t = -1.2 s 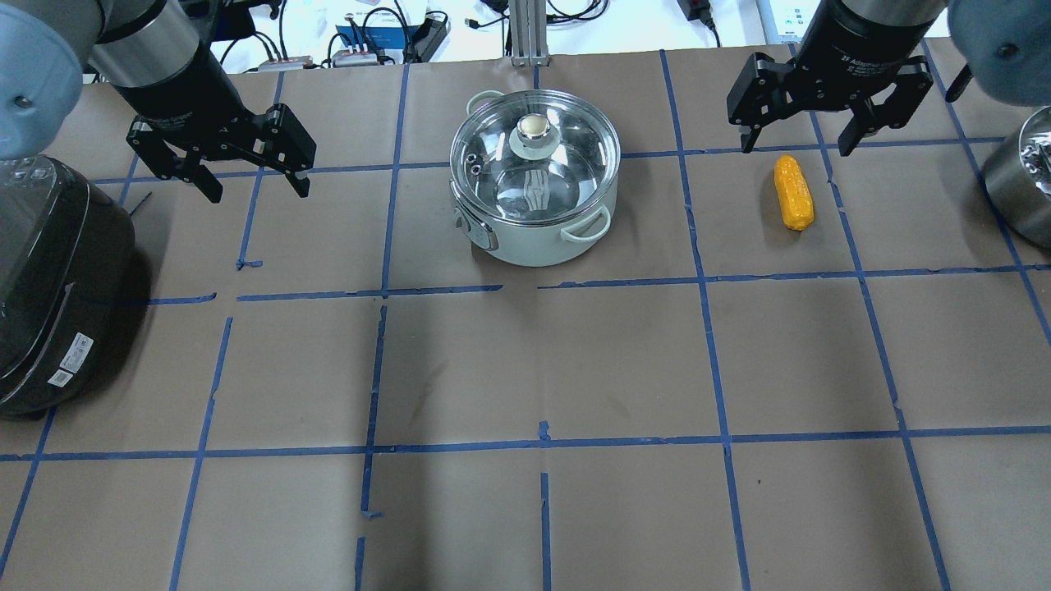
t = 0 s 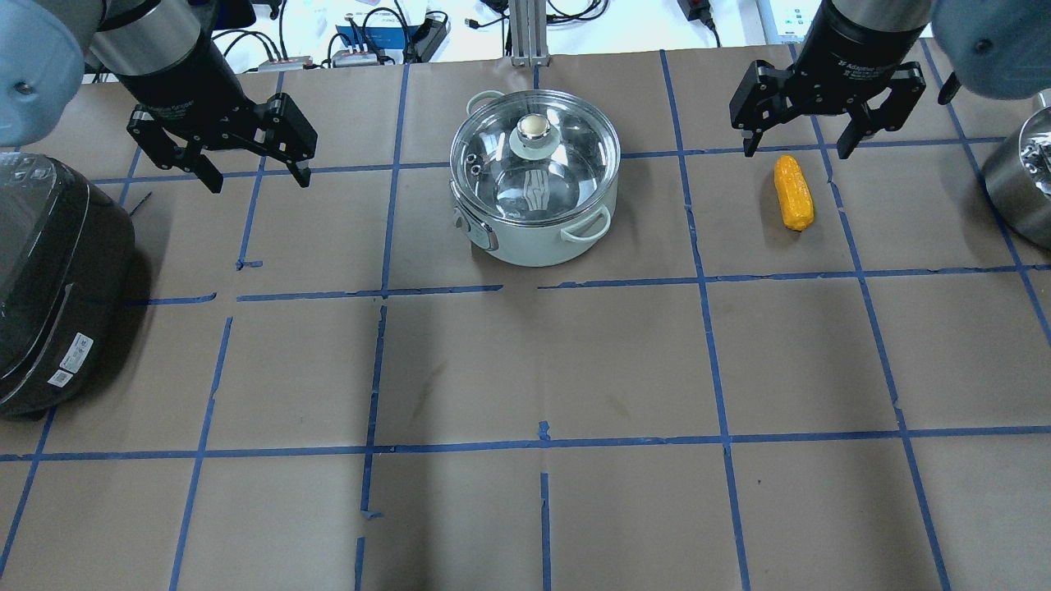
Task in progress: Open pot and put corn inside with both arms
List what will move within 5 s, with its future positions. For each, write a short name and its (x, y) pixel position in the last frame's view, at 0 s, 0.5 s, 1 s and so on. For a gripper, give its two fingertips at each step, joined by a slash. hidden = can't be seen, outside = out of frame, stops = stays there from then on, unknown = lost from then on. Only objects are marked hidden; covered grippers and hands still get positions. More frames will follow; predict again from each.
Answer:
glass pot lid: (535, 156) (535, 156) (535, 156) (535, 155) (535, 155) (535, 154) (486, 134) (361, 104) (292, 140) (303, 171) (318, 202)
yellow corn cob: (793, 192) (793, 192) (793, 192) (792, 184) (791, 176) (790, 168) (725, 149) (588, 124) (540, 149) (541, 172) (544, 179)
robot's left gripper: (224, 185)/(304, 180) (316, 120)/(392, 119) (459, 103)/(528, 102) (499, 118)/(563, 118) (504, 127)/(564, 127) (517, 132)/(550, 131) (472, 88)/(509, 86) (328, 72)/(366, 68) (263, 118)/(297, 115) (286, 168)/(316, 166) (296, 183)/(325, 181)
robot's right gripper: (750, 148)/(836, 150) (736, 148)/(806, 148) (758, 168)/(812, 167) (769, 188)/(815, 187) (777, 189)/(800, 189) (769, 160)/(794, 159) (691, 119)/(717, 117) (565, 109)/(591, 110) (528, 147)/(553, 147) (526, 169)/(561, 168) (533, 128)/(596, 129)

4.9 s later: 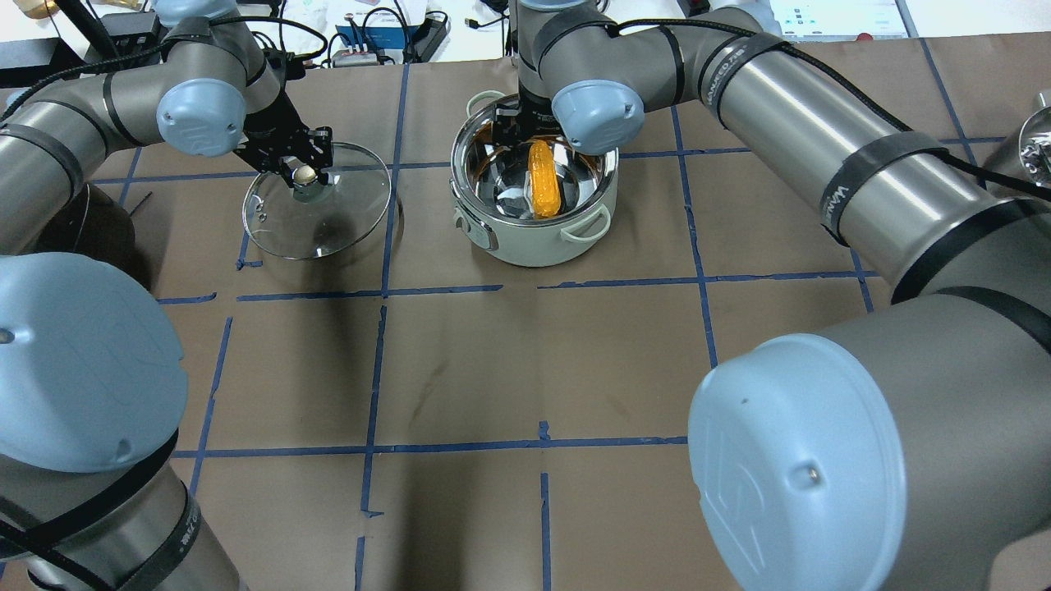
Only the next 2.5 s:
robot's left gripper: (295, 182)/(324, 179) (276, 174)/(324, 171) (227, 148)/(294, 145) (213, 138)/(291, 136) (236, 140)/(312, 134) (213, 140)/(292, 139)
robot's right gripper: (524, 138)/(584, 138) (620, 102)/(695, 105) (698, 149)/(786, 152) (706, 163)/(795, 164) stops

